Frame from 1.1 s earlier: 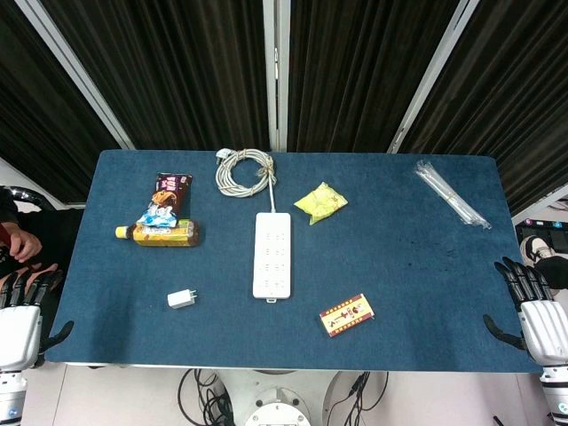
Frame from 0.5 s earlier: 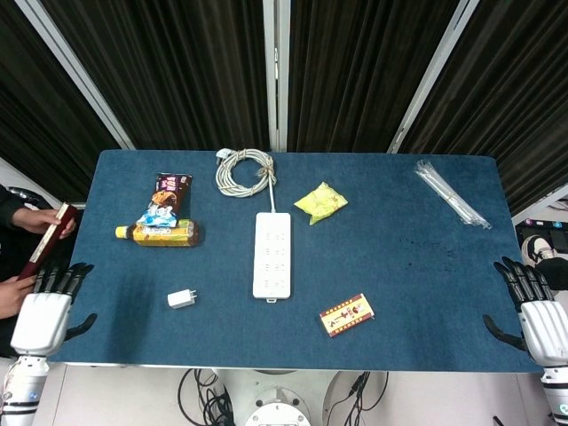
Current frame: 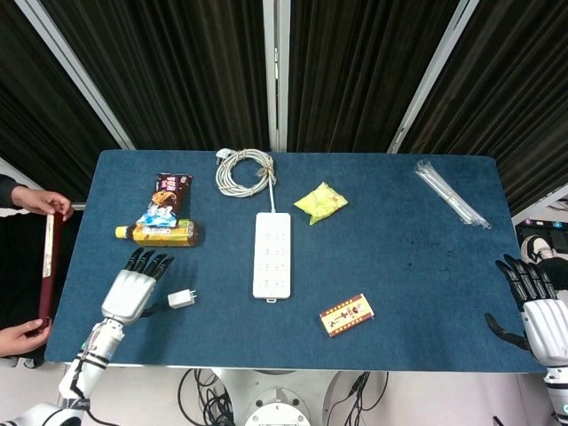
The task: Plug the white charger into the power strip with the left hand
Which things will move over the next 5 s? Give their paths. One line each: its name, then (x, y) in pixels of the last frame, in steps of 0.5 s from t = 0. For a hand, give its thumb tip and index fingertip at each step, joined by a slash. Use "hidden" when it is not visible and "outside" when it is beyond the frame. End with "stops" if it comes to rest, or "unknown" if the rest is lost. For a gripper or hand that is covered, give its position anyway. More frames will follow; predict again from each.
white charger: (181, 299) (189, 299) (210, 298) (219, 299) (219, 299) (220, 299) (221, 299) (230, 284) (246, 256) (267, 236) (261, 233)
left robot hand: (161, 305)/(173, 257) (175, 299)/(191, 253) (201, 293)/(218, 248) (209, 297)/(229, 256) (208, 311)/(229, 273) (216, 308)/(230, 282) (218, 307)/(229, 287) (226, 292)/(236, 273) (241, 265)/(252, 243) (262, 243)/(274, 223) (259, 241)/(268, 223)
right robot hand: (486, 314)/(497, 261) (493, 317)/(505, 263) (498, 317)/(512, 264) (500, 316)/(514, 264) (498, 317)/(511, 264) (496, 316)/(508, 264) (495, 316)/(506, 263) (495, 317)/(506, 264) (496, 318)/(508, 264) (499, 317)/(513, 264) (500, 315)/(514, 262)

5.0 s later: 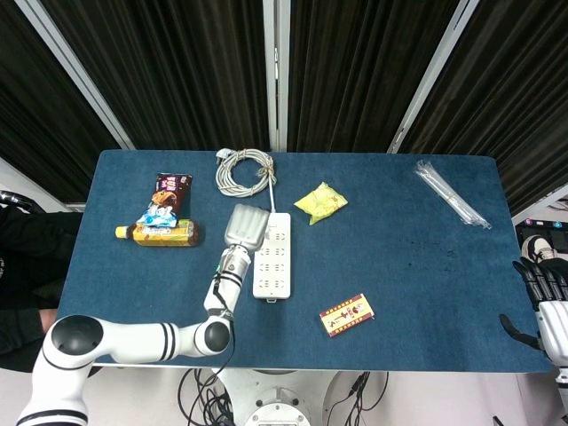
left robot hand: (258, 241)/(267, 223) (260, 241)/(269, 222) (261, 241)/(271, 222) (261, 242)/(272, 222) (262, 242)/(272, 221) (261, 243)/(273, 218) (261, 242)/(275, 211) (260, 246)/(276, 220) (259, 248)/(275, 229) (259, 248)/(273, 229) (256, 245)/(268, 221)

